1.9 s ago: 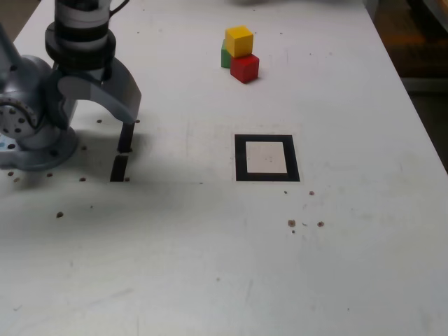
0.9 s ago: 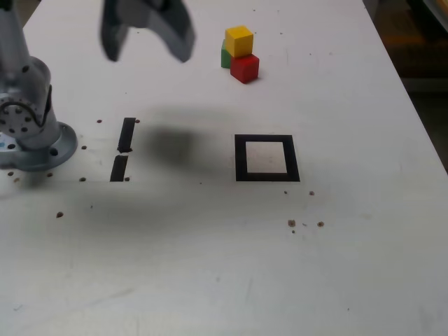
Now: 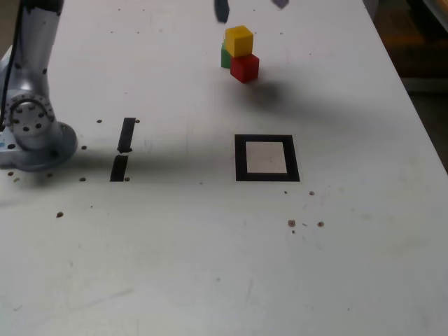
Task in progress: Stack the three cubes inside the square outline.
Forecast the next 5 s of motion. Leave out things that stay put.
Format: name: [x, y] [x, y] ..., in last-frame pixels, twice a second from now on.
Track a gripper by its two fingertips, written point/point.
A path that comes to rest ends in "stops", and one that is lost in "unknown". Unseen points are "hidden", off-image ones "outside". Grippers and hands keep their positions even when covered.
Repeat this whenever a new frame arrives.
yellow cube: [239, 41] [239, 41] [239, 41] [234, 40] [255, 58] [275, 76] [278, 86] [277, 92] stops
gripper: [280, 23]/[229, 17] [268, 43]/[221, 36] [252, 49]/[224, 44] [242, 47]/[226, 44] [280, 52]/[263, 50] [288, 89]/[269, 85] [313, 101]/[265, 89] [264, 68]/[216, 63] [264, 69]/[222, 71] [259, 80]/[225, 82] [243, 74]/[227, 76]

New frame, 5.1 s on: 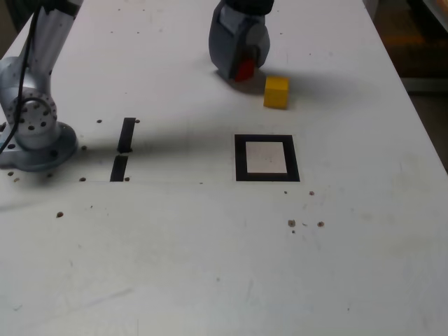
red cube: [241, 66] [251, 85] [261, 105] [265, 124] [268, 141] [267, 144] [267, 147] stops
gripper: [243, 73]/[229, 75] [240, 57]/[227, 57] [261, 113]/[245, 112] [265, 145]/[249, 144] [270, 150]/[254, 148] [299, 160]/[250, 153] [308, 111]/[247, 106] [300, 81]/[250, 75] [291, 102]/[256, 95] [285, 100]/[272, 98] [269, 67]/[256, 65]

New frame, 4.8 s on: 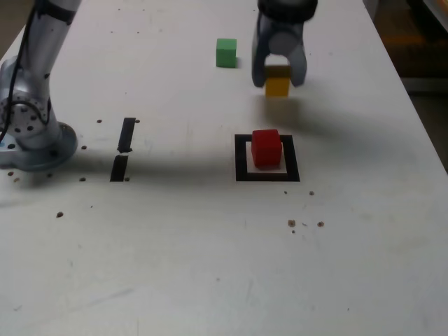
yellow cube: [277, 81] [267, 94] [264, 104] [266, 118] [268, 128] [270, 131] [267, 127] [270, 128] stops
gripper: [281, 88]/[269, 86] [259, 83]/[244, 82] [264, 109]/[250, 108] [267, 125]/[252, 123] [269, 133]/[254, 132] [278, 138]/[256, 136] [278, 133]/[253, 131] [306, 133]/[254, 130] [292, 96]/[228, 92] [248, 34]/[193, 25] [252, 55]/[207, 43]

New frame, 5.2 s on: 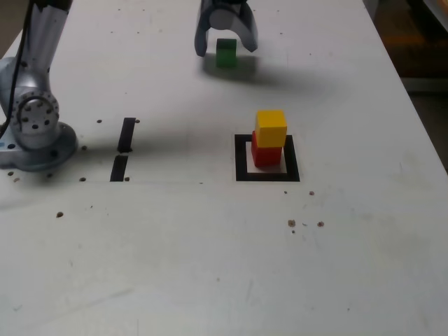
green cube: [226, 53] [226, 53] [225, 50] [240, 60] [255, 70] [261, 85] [267, 99] [268, 103] [269, 106] stops
gripper: [249, 63]/[207, 52] [231, 64]/[217, 60] [222, 58]/[218, 56] [225, 14]/[219, 14] [250, 84]/[243, 83] [258, 111]/[250, 110] [259, 109]/[252, 108] [265, 109]/[255, 107] [275, 119]/[257, 115] [313, 125]/[252, 112] [287, 71]/[217, 63]

